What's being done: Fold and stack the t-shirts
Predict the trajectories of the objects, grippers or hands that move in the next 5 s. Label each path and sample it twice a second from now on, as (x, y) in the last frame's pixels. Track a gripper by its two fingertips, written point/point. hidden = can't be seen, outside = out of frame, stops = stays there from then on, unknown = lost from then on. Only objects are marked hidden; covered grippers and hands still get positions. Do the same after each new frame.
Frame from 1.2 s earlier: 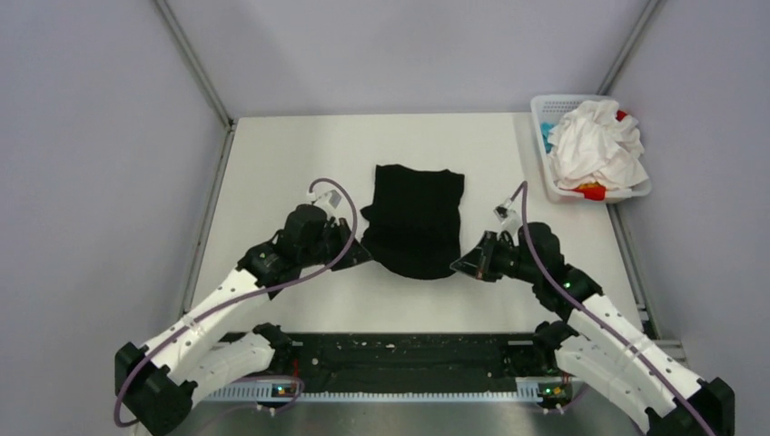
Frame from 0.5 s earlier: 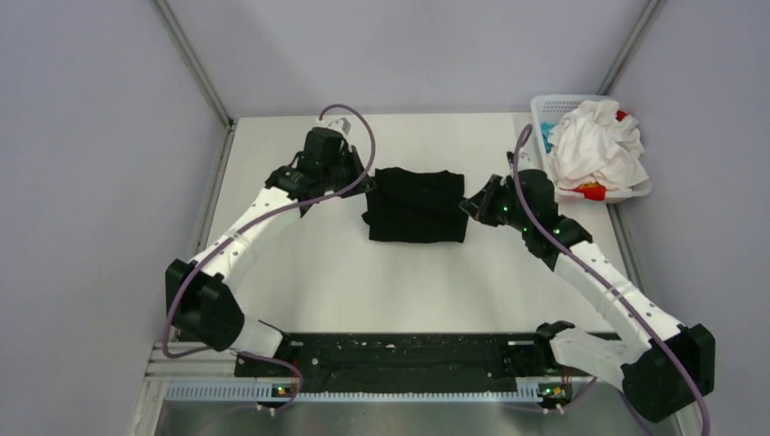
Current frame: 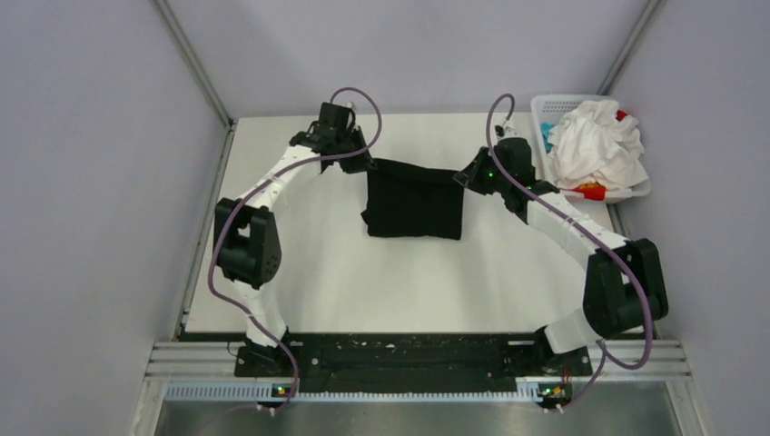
black t-shirt: (414, 201) (413, 200) (413, 200) (413, 205) (416, 208) (416, 208) (419, 205) (415, 202) (355, 181) (284, 157) (282, 155)
robot's left gripper: (374, 167)/(375, 167) (370, 170)/(385, 163) (371, 178)/(395, 165) (388, 223)/(411, 210) (379, 224)/(403, 212) (358, 201)/(385, 191) (368, 200)/(388, 193) (396, 198)/(396, 198) (320, 177)/(320, 177) (252, 148)/(252, 148) (229, 141)/(259, 133)
robot's right gripper: (457, 177)/(458, 177) (447, 172)/(455, 176) (427, 165)/(447, 177) (426, 213)/(444, 226) (438, 209)/(461, 220) (426, 167)/(447, 177) (426, 166)/(448, 177) (447, 147)/(474, 155) (480, 200)/(510, 209) (487, 198)/(519, 209) (492, 204)/(525, 216)

